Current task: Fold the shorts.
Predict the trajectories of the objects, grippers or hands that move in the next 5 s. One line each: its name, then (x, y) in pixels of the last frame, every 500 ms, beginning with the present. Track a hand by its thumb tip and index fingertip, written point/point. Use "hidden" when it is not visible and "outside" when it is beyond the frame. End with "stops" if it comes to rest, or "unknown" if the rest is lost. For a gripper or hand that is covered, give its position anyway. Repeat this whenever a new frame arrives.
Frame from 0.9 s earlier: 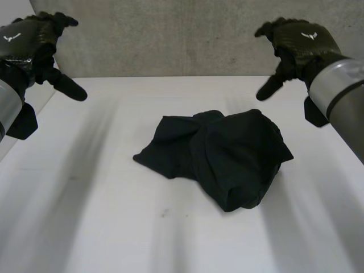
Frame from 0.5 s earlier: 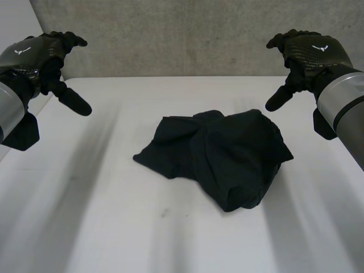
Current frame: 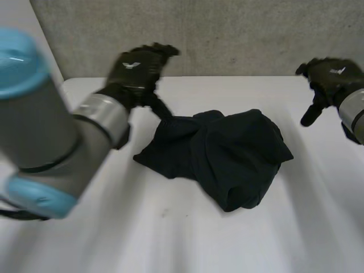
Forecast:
black shorts: (221, 155) (221, 159) (169, 165) (169, 163) (169, 163) (174, 160) (177, 158) (177, 157) (176, 155) (174, 127) (173, 130)
left robot hand: (169, 118)/(177, 52) (215, 142)/(226, 118) (135, 136)/(142, 118) (126, 147)/(130, 89) (131, 167)/(134, 122) (132, 162)/(133, 127) (130, 154)/(133, 130) (129, 144)/(135, 131) (133, 141)/(140, 126) (132, 124)/(140, 105) (133, 141)/(137, 123)
right robot hand: (304, 123)/(297, 72) (279, 148)/(270, 131) (189, 183)/(176, 159) (209, 165)/(192, 108) (204, 177)/(199, 134) (210, 157)/(202, 130) (214, 141)/(203, 121) (217, 130)/(207, 113) (223, 128)/(213, 114) (218, 118)/(208, 101) (220, 145)/(210, 129)

